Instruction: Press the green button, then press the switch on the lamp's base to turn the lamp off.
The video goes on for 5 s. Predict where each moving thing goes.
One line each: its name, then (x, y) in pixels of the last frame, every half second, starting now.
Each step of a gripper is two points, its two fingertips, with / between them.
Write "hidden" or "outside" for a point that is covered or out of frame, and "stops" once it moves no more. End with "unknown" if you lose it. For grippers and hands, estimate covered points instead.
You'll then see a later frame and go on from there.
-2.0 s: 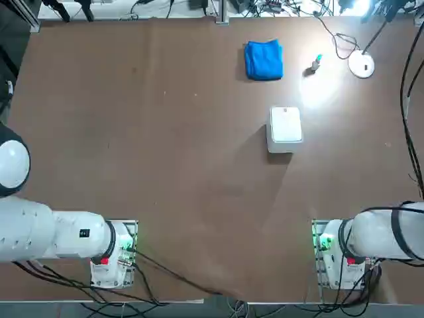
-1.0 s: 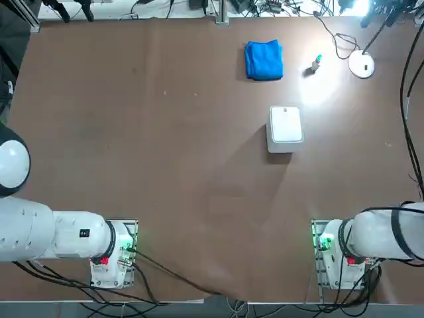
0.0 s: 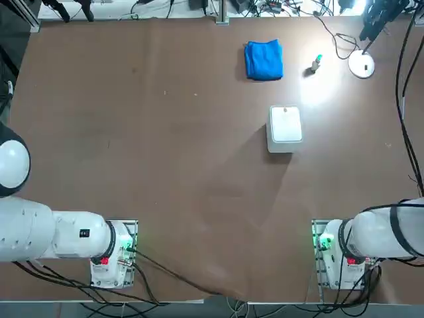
right gripper: (362, 40)/(371, 40) (353, 39)/(358, 40) (333, 44)/(337, 45) (320, 48)/(323, 49) (317, 51)/(321, 52) stops

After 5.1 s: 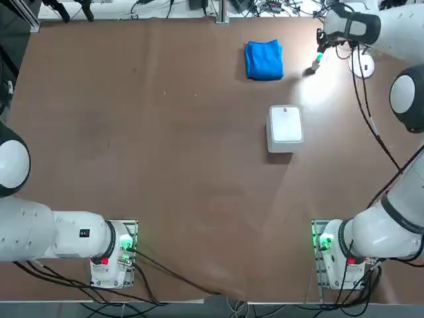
right gripper: (319, 52)/(322, 53) (339, 64)/(342, 65) (358, 75)/(363, 77) (370, 81)/(374, 82) (373, 80)/(377, 81) (370, 74)/(373, 76) (367, 71)/(371, 72) (366, 69)/(369, 70) stops

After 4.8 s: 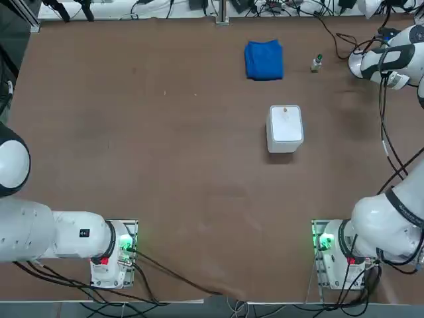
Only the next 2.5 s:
right gripper: (364, 69)/(368, 70) (365, 68)/(368, 68) (365, 67)/(375, 69) (366, 68)/(388, 72) (365, 32)/(389, 33) (356, 11)/(380, 12)

